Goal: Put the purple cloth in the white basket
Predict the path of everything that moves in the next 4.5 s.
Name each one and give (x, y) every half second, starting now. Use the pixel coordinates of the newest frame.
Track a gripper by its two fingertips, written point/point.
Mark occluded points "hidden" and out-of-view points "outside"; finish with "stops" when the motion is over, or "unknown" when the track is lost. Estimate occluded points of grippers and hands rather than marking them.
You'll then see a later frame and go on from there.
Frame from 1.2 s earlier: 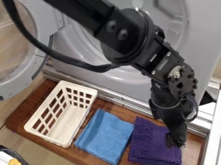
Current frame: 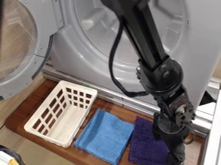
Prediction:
purple cloth: (156, 143) (153, 143) (151, 143) (143, 140) (117, 125) (90, 110) (72, 110) (65, 115) (68, 117) (74, 120)
blue cloth: (105, 136) (103, 136) (101, 136) stops
white basket: (61, 113) (61, 113) (61, 113) (61, 113) (61, 113) (61, 113) (61, 113) (60, 113) (62, 114) (67, 116)
black robot gripper: (181, 164)/(170, 164) (178, 163)/(169, 161) (176, 161)/(168, 158) (168, 155)/(162, 151) (139, 135)/(133, 131) (111, 114)/(104, 110) (93, 110)/(86, 106) (89, 115)/(80, 110) (92, 120)/(78, 117) (94, 123)/(83, 125)

